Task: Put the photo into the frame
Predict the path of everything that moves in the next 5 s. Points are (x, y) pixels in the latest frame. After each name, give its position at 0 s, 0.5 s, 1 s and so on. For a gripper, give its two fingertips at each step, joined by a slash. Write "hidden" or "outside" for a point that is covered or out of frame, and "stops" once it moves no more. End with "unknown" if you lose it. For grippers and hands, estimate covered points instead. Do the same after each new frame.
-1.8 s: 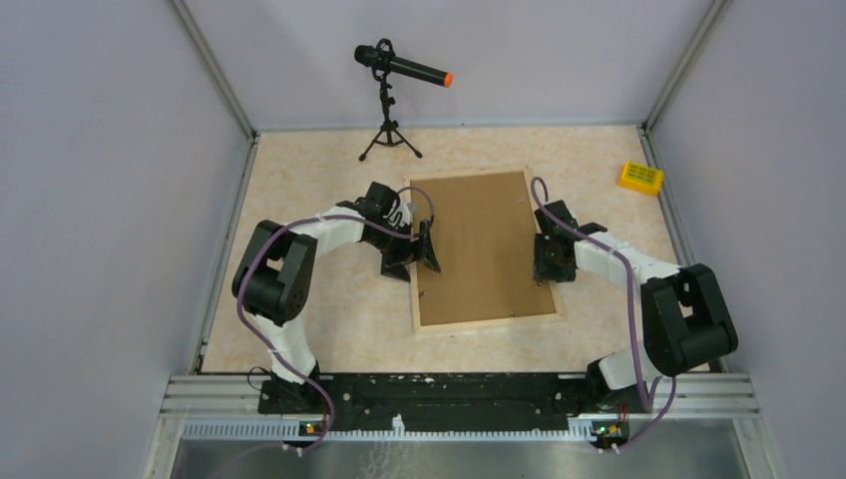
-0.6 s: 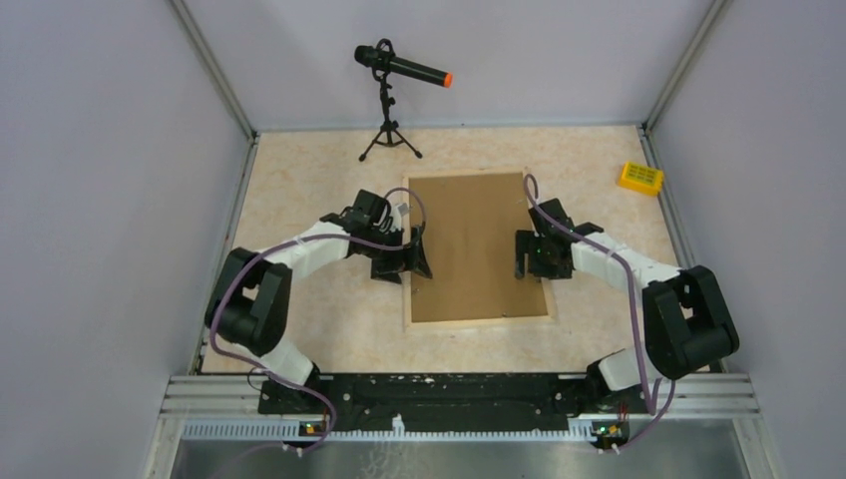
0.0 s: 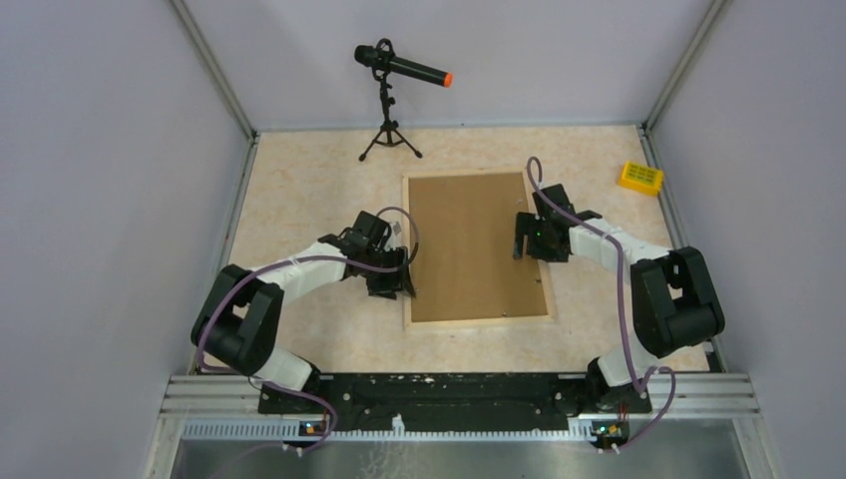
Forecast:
light wooden picture frame: (476, 247) (476, 247) (473, 247) (470, 247) (467, 247) (460, 252) (453, 255) (454, 254) (455, 252) stops
robot's left gripper: (397, 297)/(415, 294) (401, 292)/(417, 291) (403, 290)/(414, 289) (404, 289)/(412, 289) (396, 292)/(426, 290) (376, 257)/(411, 257) (373, 296)/(406, 291) (384, 320)/(412, 312) (389, 317)/(418, 308) (392, 311)/(421, 304) (389, 309)/(420, 303)
robot's right gripper: (516, 256)/(544, 259) (516, 257)/(543, 260) (515, 257)/(541, 260) (515, 257)/(541, 260) (508, 263)/(533, 268) (491, 283)/(521, 288) (512, 226)/(538, 236) (517, 222)/(536, 231) (524, 224)/(533, 227) (527, 223)/(536, 225) (515, 173)/(546, 177)

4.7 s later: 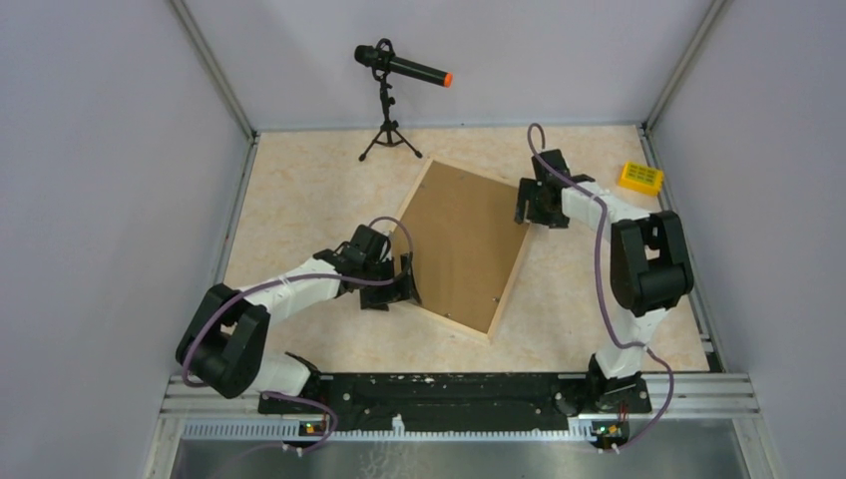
robot's left gripper: (389, 307)/(419, 301) (391, 310)/(421, 303) (391, 306)/(423, 300) (365, 276)/(397, 265) (358, 247)/(392, 244) (361, 258)/(394, 257) (367, 261)/(398, 259) stops
robot's right gripper: (522, 222)/(550, 225) (503, 158)/(530, 162) (508, 192)/(530, 197) (520, 257)/(547, 263) (512, 231)/(545, 235) (517, 234)/(540, 235) (520, 216)/(535, 218) (521, 214)/(536, 216) (520, 217)/(533, 219) (522, 216)/(534, 218) (527, 215)/(534, 218)

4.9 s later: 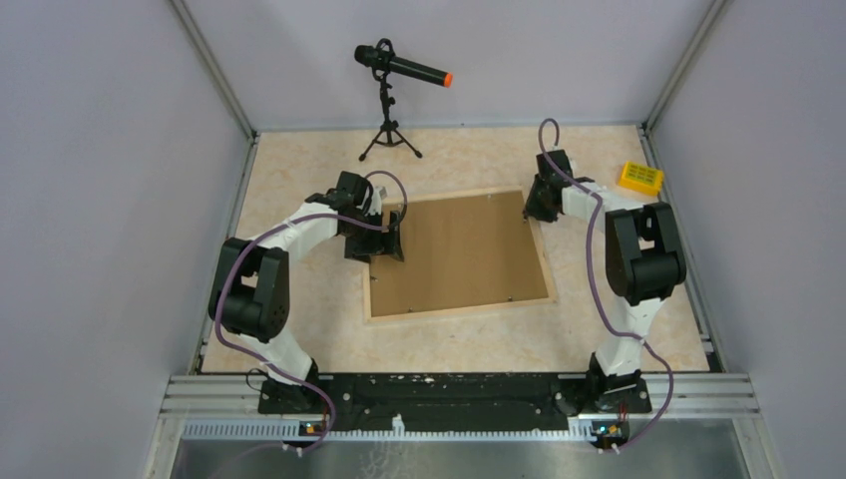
light wooden picture frame: (457, 253) (457, 253) (457, 253) (457, 253) (457, 253) (457, 253) (457, 253) (456, 251) (449, 241) (445, 237) (447, 231)
robot's left gripper: (372, 261)/(402, 259) (373, 262)/(403, 259) (374, 262)/(404, 260) (371, 262)/(402, 259) (431, 275)/(456, 300) (461, 288)/(476, 324) (476, 298)/(488, 333) (474, 292)/(487, 328) (470, 288)/(476, 323) (468, 265)/(471, 280) (471, 267)/(472, 274)
robot's right gripper: (527, 215)/(534, 217) (528, 214)/(534, 218) (524, 217)/(538, 221) (532, 220)/(535, 221) (524, 225)/(553, 230) (540, 281)/(556, 286) (547, 285)/(552, 286) (548, 284)/(550, 284) (540, 281)/(542, 282) (537, 280)/(539, 280) (526, 211)/(559, 218)

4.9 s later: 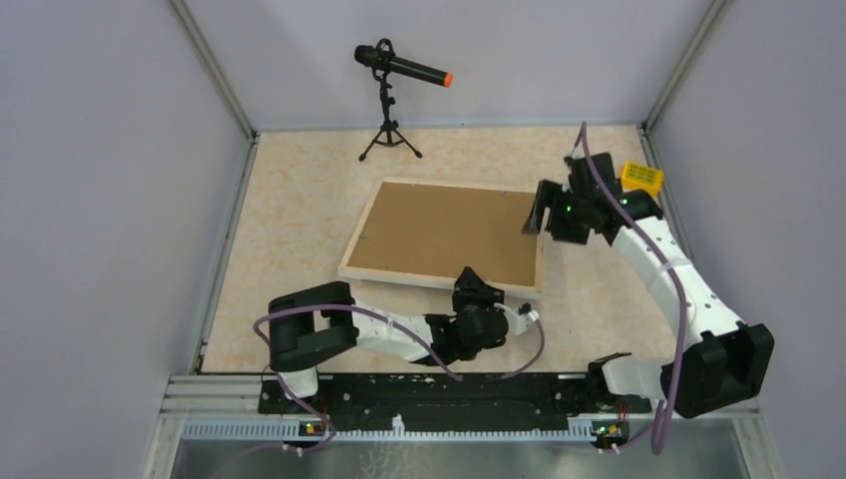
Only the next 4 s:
light wooden picture frame: (444, 236) (465, 200) (461, 172) (473, 238) (525, 248) (563, 255) (570, 260) stops
robot's left gripper: (469, 269)/(470, 276) (469, 218)/(475, 227) (437, 185)/(445, 187) (430, 236)/(433, 232) (467, 252)/(469, 247) (513, 256)/(515, 252) (497, 275)/(514, 256) (434, 226)/(462, 215) (323, 132)/(366, 154)
robot's right gripper: (526, 230)/(554, 237) (594, 135)/(640, 146) (586, 146)/(631, 157) (573, 156)/(616, 165) (569, 161)/(612, 170) (567, 171)/(609, 180) (567, 174)/(609, 182) (565, 177)/(609, 180) (595, 179)/(641, 174)

